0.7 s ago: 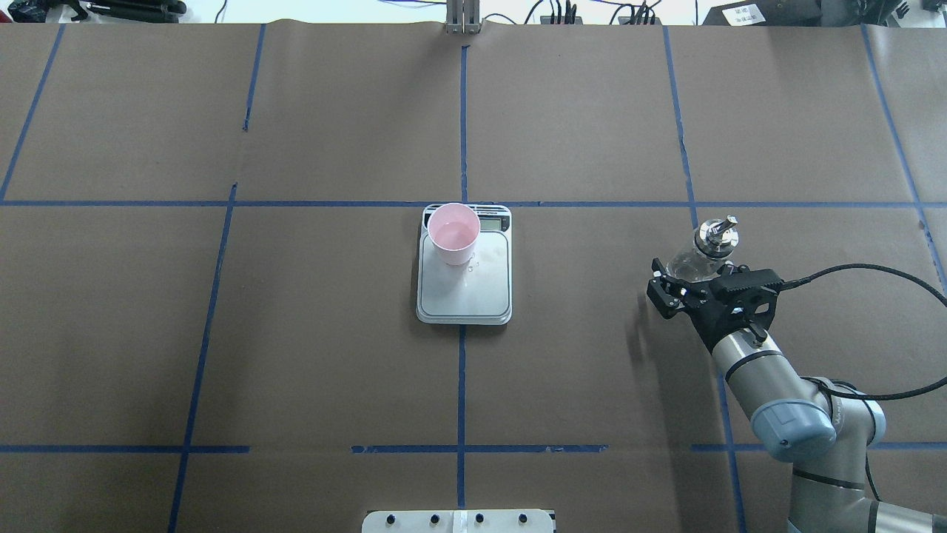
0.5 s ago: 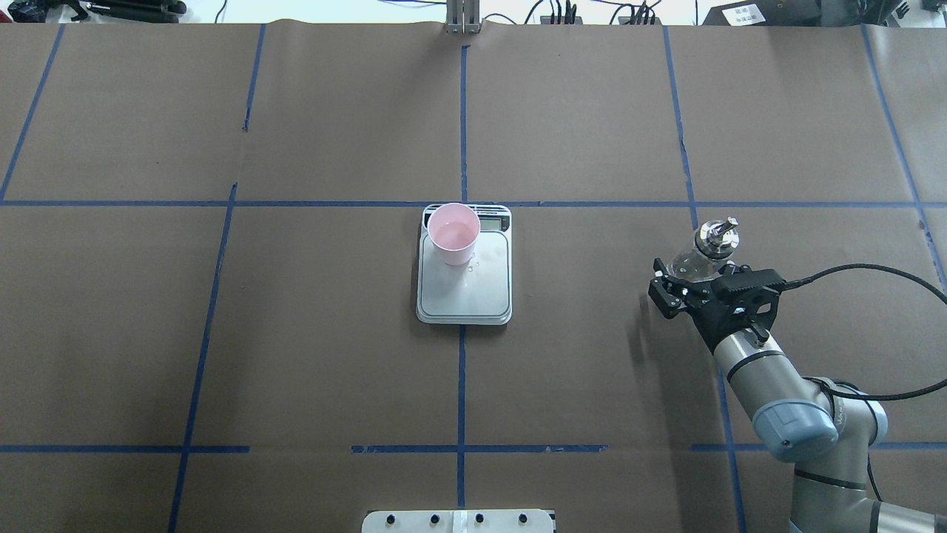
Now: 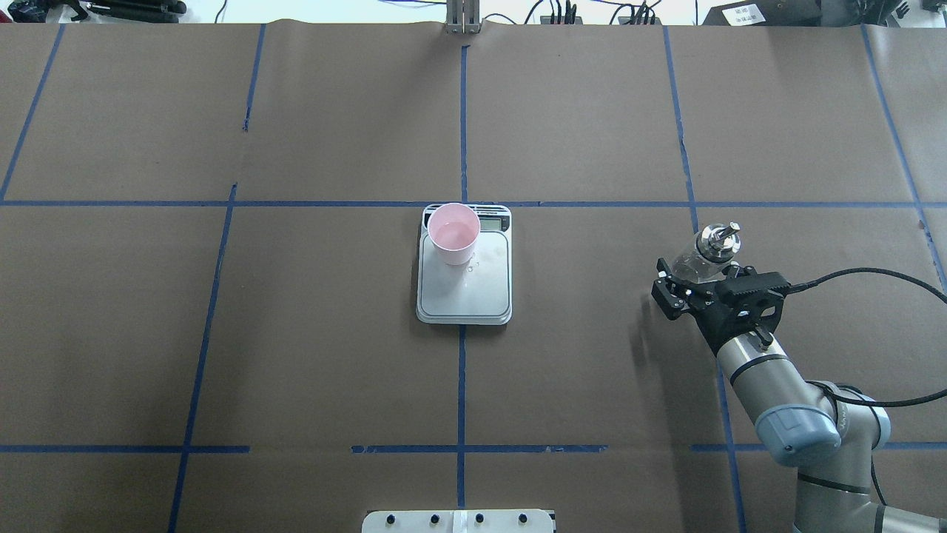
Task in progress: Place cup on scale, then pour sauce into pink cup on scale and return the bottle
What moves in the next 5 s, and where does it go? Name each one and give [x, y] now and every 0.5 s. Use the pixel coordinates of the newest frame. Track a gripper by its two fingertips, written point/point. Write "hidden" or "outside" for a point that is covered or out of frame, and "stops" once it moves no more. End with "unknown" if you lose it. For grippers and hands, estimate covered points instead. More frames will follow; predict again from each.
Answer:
robot's right gripper: [662, 262]/[714, 254] [664, 278]/[716, 270] [677, 298]/[729, 288] [725, 318]/[775, 306] [785, 308]/[833, 296] [866, 251]/[914, 240] outside outside outside outside outside

